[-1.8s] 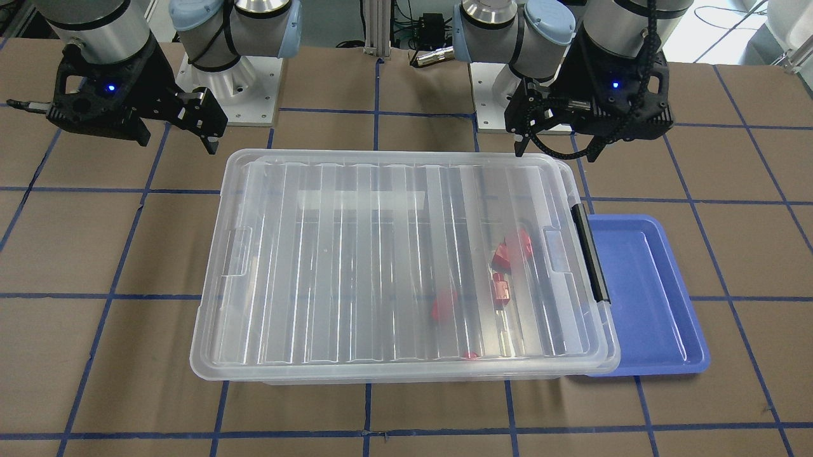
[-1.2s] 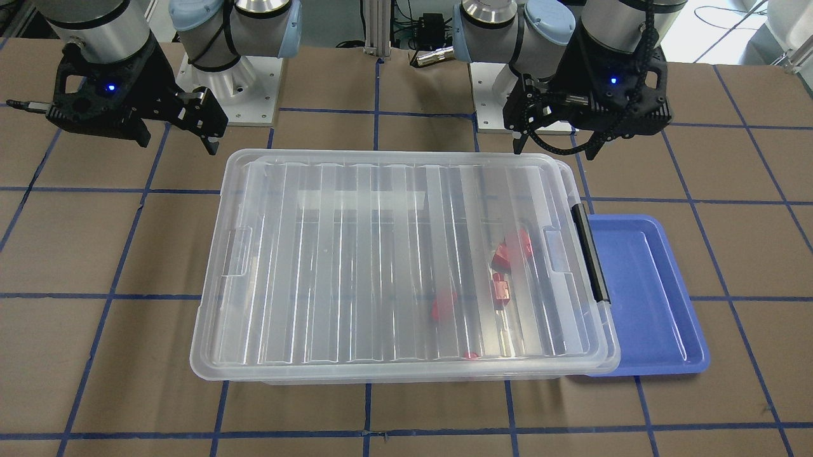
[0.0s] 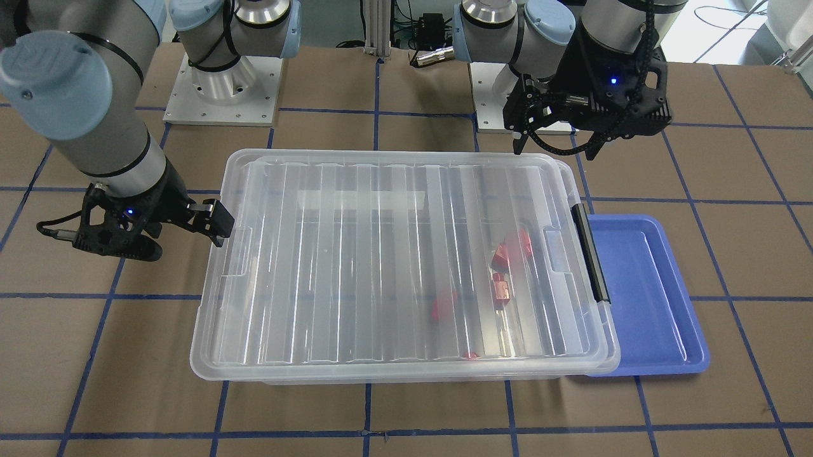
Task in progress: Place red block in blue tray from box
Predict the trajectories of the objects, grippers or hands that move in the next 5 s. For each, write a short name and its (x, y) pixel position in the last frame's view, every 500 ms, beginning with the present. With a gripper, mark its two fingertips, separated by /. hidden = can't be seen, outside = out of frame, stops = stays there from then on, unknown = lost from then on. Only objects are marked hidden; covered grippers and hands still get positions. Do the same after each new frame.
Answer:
clear plastic box lid: (403, 261) (391, 262) (379, 263) (354, 262) (316, 262) (293, 261) (282, 261) (271, 261) stops
robot's left gripper: (584, 156)/(518, 151) (586, 156)/(521, 152) (577, 173)/(516, 169) (581, 156)/(520, 153) (586, 164)/(525, 163) (578, 204)/(518, 202) (568, 231)/(512, 230) (546, 259)/(494, 257) (539, 270)/(489, 271) (532, 276)/(485, 282) (525, 284)/(480, 288)
robot's right gripper: (219, 239)/(161, 230) (225, 255)/(170, 247) (213, 265)/(157, 256) (173, 269)/(116, 261) (135, 270)/(75, 263) (108, 268)/(45, 265) (88, 266)/(24, 264) (83, 264)/(19, 263) (75, 241)/(7, 239) (80, 186)/(10, 180) (93, 178)/(24, 173)

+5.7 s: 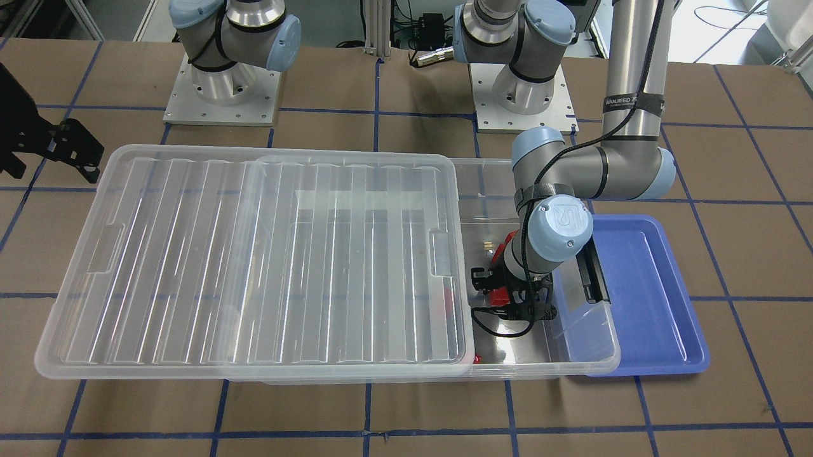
red block: (499, 294) (502, 297) (535, 290) (587, 277) (638, 265) (652, 272) (638, 294) (634, 297) (631, 299) stops
robot's left gripper: (509, 289)/(482, 290) (507, 294)/(490, 294) (517, 284)/(499, 284) (558, 257)/(537, 256) (650, 253)/(630, 251) (667, 280)/(650, 276) (640, 292)/(624, 290) (658, 288)/(624, 283) (658, 257)/(608, 252) (598, 203)/(536, 198) (589, 191)/(528, 185)
robot's right gripper: (93, 178)/(24, 173) (93, 178)/(24, 173) (93, 176)/(24, 171) (95, 175)/(27, 171) (95, 176)/(27, 171) (91, 178)/(22, 172) (87, 181)/(19, 175) (73, 191)/(3, 184) (60, 204)/outside (47, 237)/outside (54, 249)/outside

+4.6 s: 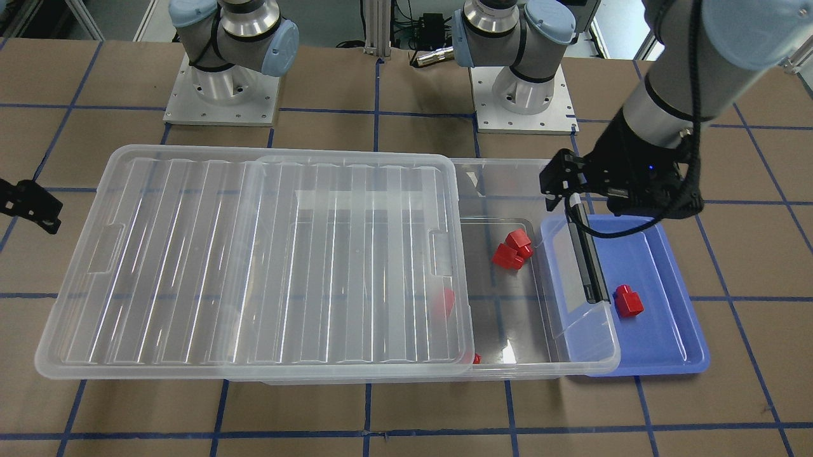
clear plastic box lid: (266, 261) (271, 261) (276, 261) (305, 262) (342, 262) (374, 262) (392, 261) (397, 261) stops
robot's left gripper: (592, 200)/(530, 194) (591, 191)/(530, 185) (596, 183)/(534, 177) (598, 182)/(536, 177) (601, 186)/(539, 181) (603, 184)/(540, 179) (604, 186)/(541, 181) (604, 186)/(541, 182) (604, 186)/(542, 183) (602, 179)/(539, 175) (609, 185)/(545, 183)
robot's right gripper: (45, 241)/outside (59, 249)/outside (83, 246)/(25, 240) (122, 249)/(64, 246) (170, 251)/(112, 247) (194, 250)/(137, 247) (205, 249)/(147, 248) (210, 248)/(153, 248) (202, 220)/(142, 218) (203, 160)/(141, 155) (214, 141)/(151, 137)

